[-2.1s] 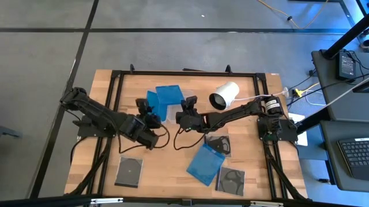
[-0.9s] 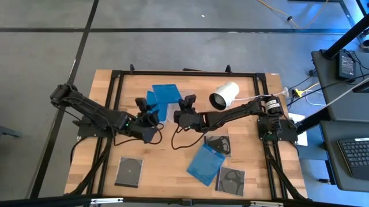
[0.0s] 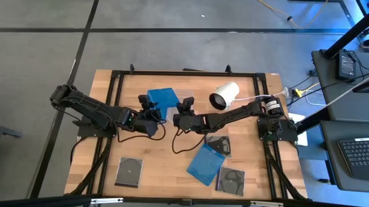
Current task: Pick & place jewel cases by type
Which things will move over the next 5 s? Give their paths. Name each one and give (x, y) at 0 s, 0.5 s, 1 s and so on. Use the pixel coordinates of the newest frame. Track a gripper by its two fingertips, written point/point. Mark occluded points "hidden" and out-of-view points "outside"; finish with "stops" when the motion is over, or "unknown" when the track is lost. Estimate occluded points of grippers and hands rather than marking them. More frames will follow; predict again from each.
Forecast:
blue plastic disc case: (164, 98) (163, 98) (164, 99) (163, 96) (157, 102) (154, 103) stops
robot's left gripper: (159, 103)/(160, 108) (158, 105)/(159, 107) (158, 106)/(158, 107) (156, 108)/(156, 109) (148, 112)/(147, 113) (145, 110)/(144, 111) (146, 110)/(145, 111) (147, 112)/(146, 113) (148, 112)/(145, 114) (148, 109)/(145, 112) (151, 112)/(151, 117)
robot's right gripper: (177, 105)/(177, 103) (177, 105)/(177, 103) (175, 106)/(175, 102) (185, 102)/(187, 96) (196, 102)/(200, 96) (194, 105)/(198, 99) (193, 107)/(197, 101) (194, 107)/(197, 101) (194, 108)/(197, 101) (195, 108)/(198, 102) (200, 120)/(201, 113)

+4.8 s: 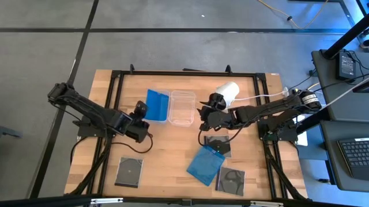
robot's left gripper: (147, 111)/(145, 115) (172, 130)/(171, 136) (184, 140)/(183, 145) (185, 142)/(184, 147) (185, 143)/(184, 148) (186, 144)/(184, 148) (186, 146)/(183, 154) (187, 151)/(184, 159) (189, 165)/(185, 173) (192, 164)/(189, 171) (192, 164)/(189, 171)
robot's right gripper: (197, 109)/(200, 103) (208, 141)/(207, 135) (216, 150)/(215, 144) (213, 149)/(214, 144) (213, 149)/(214, 144) (212, 148)/(214, 144) (211, 148)/(214, 142) (214, 153)/(217, 147) (214, 152)/(218, 147) (214, 154)/(218, 149) (213, 156)/(215, 152)

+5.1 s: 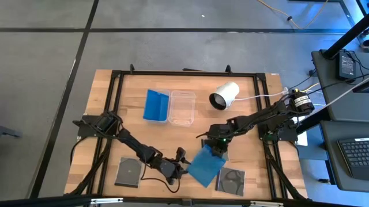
blue plastic disc case: (206, 166) (205, 167) (204, 168) (202, 170) stops
robot's left gripper: (192, 164)/(188, 171) (191, 165)/(188, 172) (189, 166)/(185, 173) (188, 163)/(184, 169) (183, 163)/(179, 165) (187, 160)/(183, 161) (190, 162)/(185, 160) (197, 162)/(193, 159) (195, 163)/(194, 163) stops
robot's right gripper: (213, 157)/(214, 154) (212, 158)/(213, 156) (212, 157)/(212, 155) (208, 157)/(208, 155) (206, 159)/(206, 158) (206, 159)/(205, 158) (206, 159)/(205, 158) (206, 159)/(205, 158) (206, 159)/(205, 158) (206, 159)/(205, 157) (205, 152)/(202, 148)

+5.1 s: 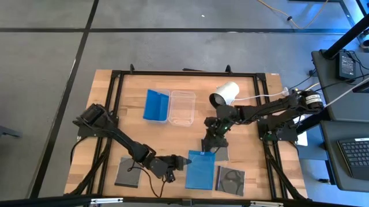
blue plastic disc case: (201, 170) (179, 140) (158, 113) (151, 105) (152, 107) (154, 106) (155, 106) stops
robot's left gripper: (191, 162)/(190, 162) (172, 136)/(171, 137) (146, 106)/(145, 107) (137, 99)/(136, 100) (142, 100)/(140, 101) (146, 96)/(144, 97) (149, 92)/(147, 93) (148, 88)/(147, 89) (150, 91)/(149, 92) (148, 86)/(145, 87) (159, 99)/(158, 102)
robot's right gripper: (205, 149)/(202, 146) (210, 145)/(208, 141) (210, 143)/(209, 138) (206, 135)/(206, 129) (206, 133)/(205, 127) (205, 129)/(205, 124) stops

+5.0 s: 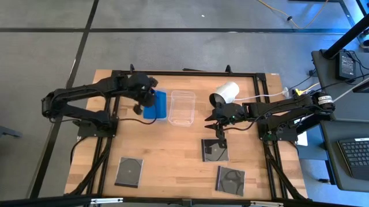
robot's left gripper: (159, 99)/(158, 102) (173, 134)/(171, 136) (190, 143)/(189, 146) (198, 150)/(197, 154) (199, 154)/(198, 158) (199, 157)/(198, 160) (199, 156)/(198, 160) (199, 155)/(198, 162) (197, 154)/(196, 163) (200, 157)/(201, 164) (201, 153)/(204, 160)
robot's right gripper: (205, 127)/(205, 121) (209, 129)/(209, 123) (209, 127)/(209, 121) (225, 131)/(224, 125) (226, 135)/(224, 129) (227, 136)/(224, 130) (228, 138)/(225, 133) (228, 141)/(224, 136) stops

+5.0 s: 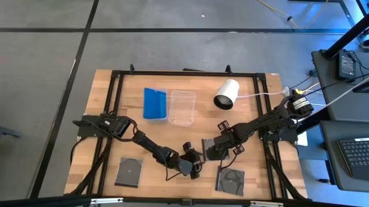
dark CD jewel case: (216, 149) (214, 147) (213, 148) (210, 149) (207, 150) (205, 151) stops
robot's left gripper: (201, 153)/(204, 160) (199, 149)/(201, 156) (195, 150)/(197, 157) (191, 150)/(193, 157) (187, 151)/(188, 158) stops
robot's right gripper: (228, 142)/(225, 137) (229, 143)/(225, 138) (227, 146)/(225, 141) (224, 152)/(222, 146) (221, 154)/(219, 148) stops

